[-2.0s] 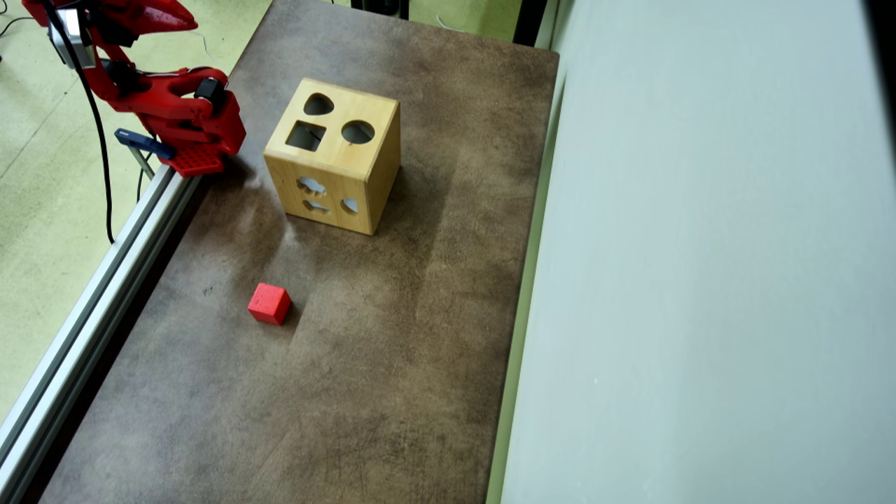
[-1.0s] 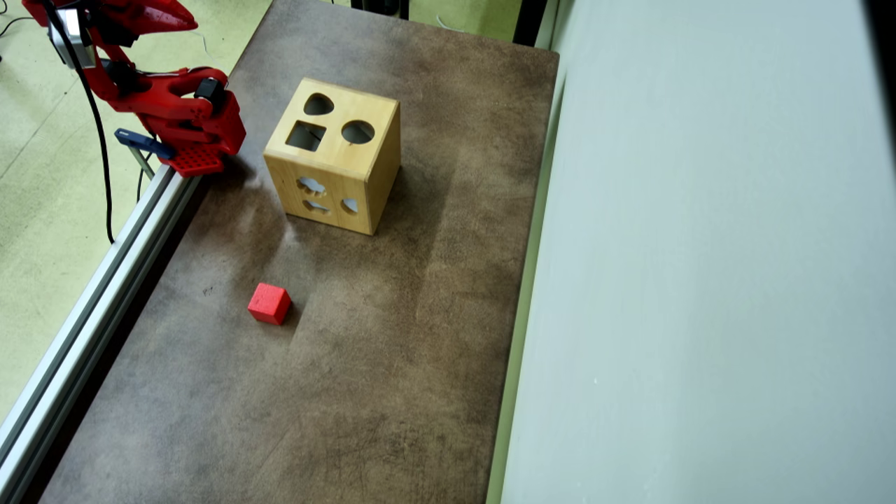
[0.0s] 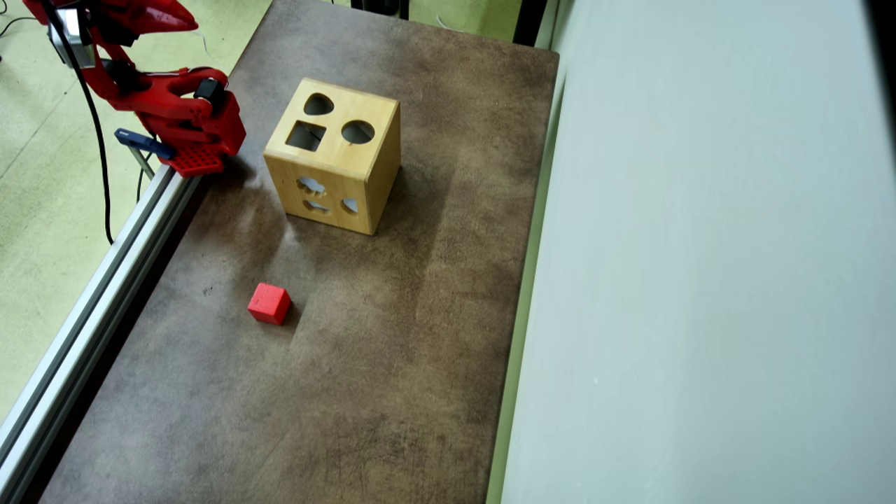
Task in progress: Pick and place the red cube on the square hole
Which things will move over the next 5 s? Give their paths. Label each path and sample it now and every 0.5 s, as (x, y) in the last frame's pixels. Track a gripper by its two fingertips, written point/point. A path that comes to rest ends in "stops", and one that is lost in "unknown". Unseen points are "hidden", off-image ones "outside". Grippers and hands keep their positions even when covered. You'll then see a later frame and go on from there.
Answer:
gripper: (203, 26)/(203, 26) (226, 32)/(226, 32) (202, 152)/(202, 152) (217, 198)/(217, 198) (238, 245)/(238, 245) (244, 252)/(244, 252) (245, 252)/(245, 252) (248, 255)/(239, 271) (246, 250)/(212, 315) (256, 258)/(228, 327) (283, 272)/(252, 338)

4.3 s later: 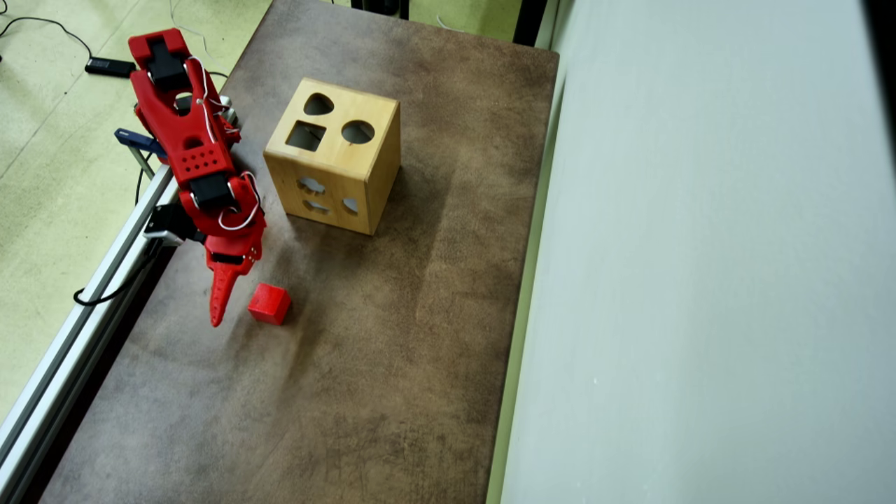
red cube: (269, 304) (269, 304) (269, 304) (269, 304) (269, 304) (270, 305) (270, 305) (276, 288) (276, 289) (266, 262) (223, 160)
gripper: (253, 254)/(223, 324) (265, 277)/(235, 345) (290, 269)/(260, 334) (289, 269)/(259, 334) (287, 268)/(263, 334) (274, 273)/(245, 339) (274, 273)/(246, 337) (276, 277)/(268, 294) (276, 277)/(268, 294) (274, 276)/(264, 292) (235, 192)/(215, 198)

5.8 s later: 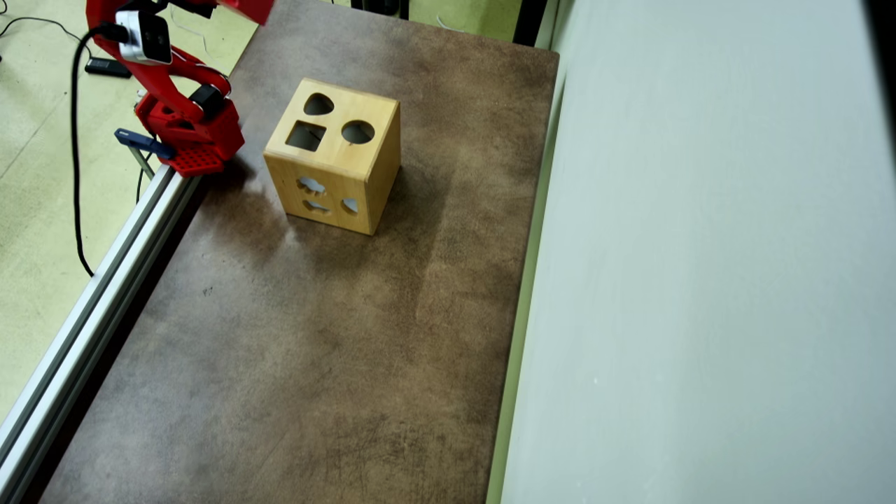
red cube: (249, 3) (255, 23) (263, 53) (285, 95) (303, 99) (307, 105) (306, 115) (304, 125) stops
gripper: (267, 21)/(253, 15) (269, 57)/(269, 47) (269, 76)/(279, 62) (281, 117)/(298, 116) (301, 103)/(319, 105) (296, 111)/(315, 115) (290, 121)/(309, 127) (287, 129)/(306, 137) (286, 130)/(304, 138) stops

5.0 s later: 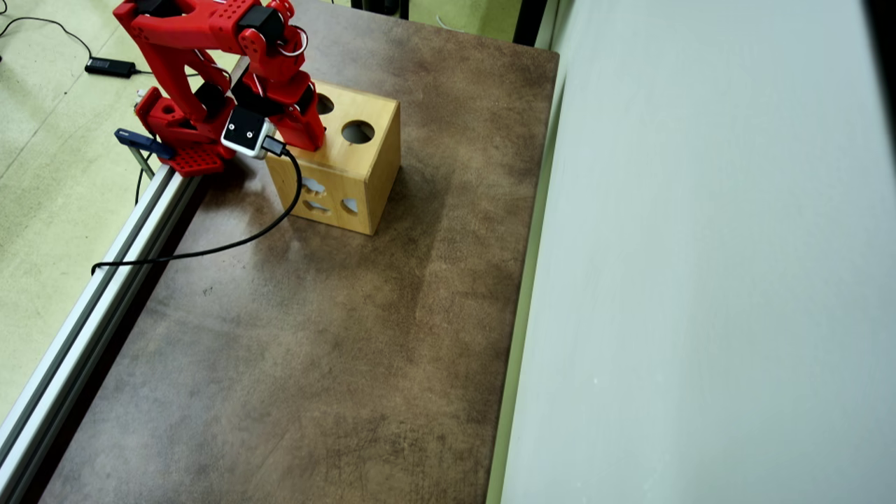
gripper: (283, 135)/(302, 144) (283, 135)/(302, 144) (283, 135)/(302, 144) (283, 135)/(302, 144) (280, 129)/(344, 161) (279, 126)/(350, 162) (279, 126)/(350, 161) (279, 126)/(350, 161) (275, 126)/(346, 162) (275, 126)/(346, 162) (270, 116)/(341, 143)

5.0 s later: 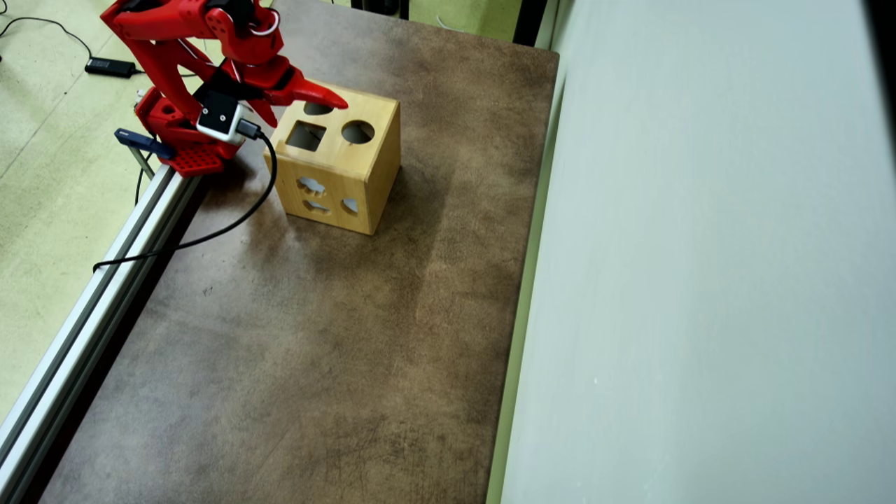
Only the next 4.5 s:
gripper: (271, 117)/(342, 145) (261, 102)/(328, 114) (247, 85)/(301, 76) (228, 67)/(259, 33) (206, 52)/outside (201, 48)/outside stops

